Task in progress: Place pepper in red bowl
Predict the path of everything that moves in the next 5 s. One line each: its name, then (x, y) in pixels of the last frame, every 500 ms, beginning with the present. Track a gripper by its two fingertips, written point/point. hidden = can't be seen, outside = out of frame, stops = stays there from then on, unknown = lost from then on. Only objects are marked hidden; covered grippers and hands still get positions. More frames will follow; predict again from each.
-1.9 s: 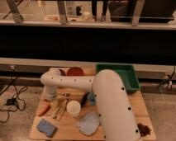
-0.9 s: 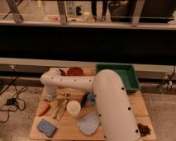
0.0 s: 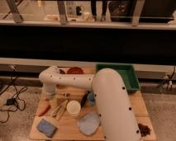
red chili pepper: (44, 109) (44, 109) (44, 109) (44, 109) (44, 109) (44, 109) (43, 108) (42, 105) (43, 105) (42, 103) (41, 99)
robot's right gripper: (53, 109)/(42, 97) (52, 108)/(42, 97) (51, 107)/(40, 96) (52, 107)/(41, 95) (51, 106)/(43, 98) (51, 106)/(44, 98) (49, 104)/(46, 100) (46, 103)/(46, 102) (46, 102)/(45, 102) (48, 101)/(47, 100) (47, 96)/(46, 95)

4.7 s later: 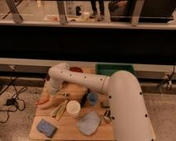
red chili pepper: (42, 102) (41, 97) (39, 95) (40, 93) (40, 90) (43, 86) (50, 77) (53, 75) (54, 74) (58, 73) (61, 71)
robot's right gripper: (48, 98)/(48, 97) (46, 94)/(45, 93) (45, 92)/(44, 91) (45, 92)/(45, 91) (45, 92)/(45, 91) (47, 81)/(46, 81) (55, 73)/(54, 72) (59, 72)/(58, 71) (59, 72)/(59, 71) (61, 67)/(61, 66) (66, 68)/(66, 67)

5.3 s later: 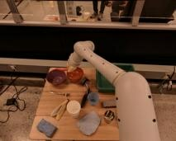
red chili pepper: (64, 69) (68, 70) (70, 71) (69, 72) (69, 73) (69, 73) (70, 74) (72, 75) stops
robot's right gripper: (68, 68)/(68, 67) (71, 69)/(71, 68) (73, 69)/(73, 68) (73, 70)/(73, 70) (73, 71)/(73, 70) (74, 75)/(71, 67) (75, 77)/(71, 64) (75, 77)/(71, 64) (75, 78)/(71, 64) (75, 78)/(71, 64) (74, 76)/(71, 62)

